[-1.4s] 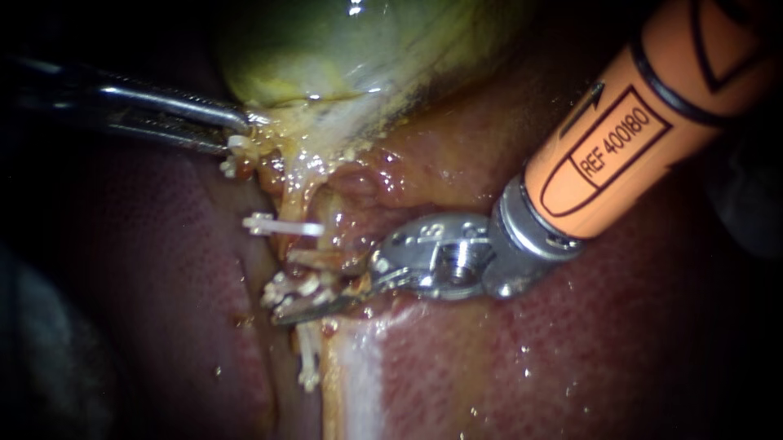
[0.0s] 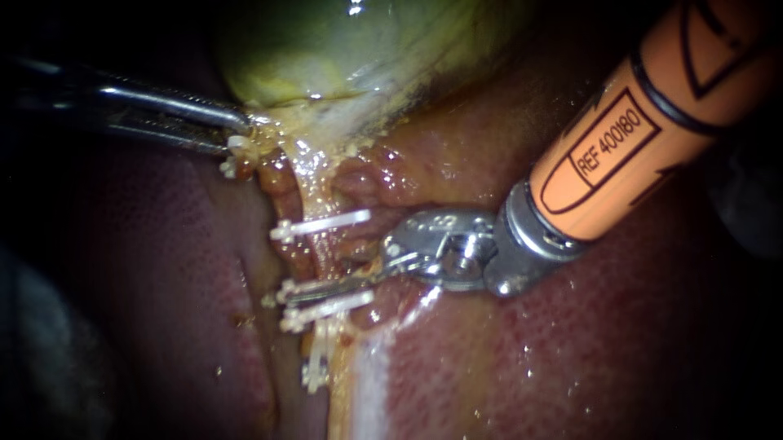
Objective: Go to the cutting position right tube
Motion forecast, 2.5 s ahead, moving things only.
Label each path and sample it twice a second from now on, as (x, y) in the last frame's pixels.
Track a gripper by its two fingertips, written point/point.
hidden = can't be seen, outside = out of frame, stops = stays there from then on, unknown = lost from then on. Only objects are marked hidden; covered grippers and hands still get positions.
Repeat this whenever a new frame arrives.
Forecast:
white surgical clip: (319, 225) (319, 225) (319, 225) (313, 226) (303, 227) (301, 225)
white surgical clip: (322, 290) (322, 290) (322, 290) (317, 291) (306, 297) (307, 301)
right gripper: (283, 304)/(295, 253) (295, 291)/(302, 247) (291, 292)/(294, 247) (254, 302)/(250, 249) (235, 298)/(230, 245) (224, 303)/(219, 246)

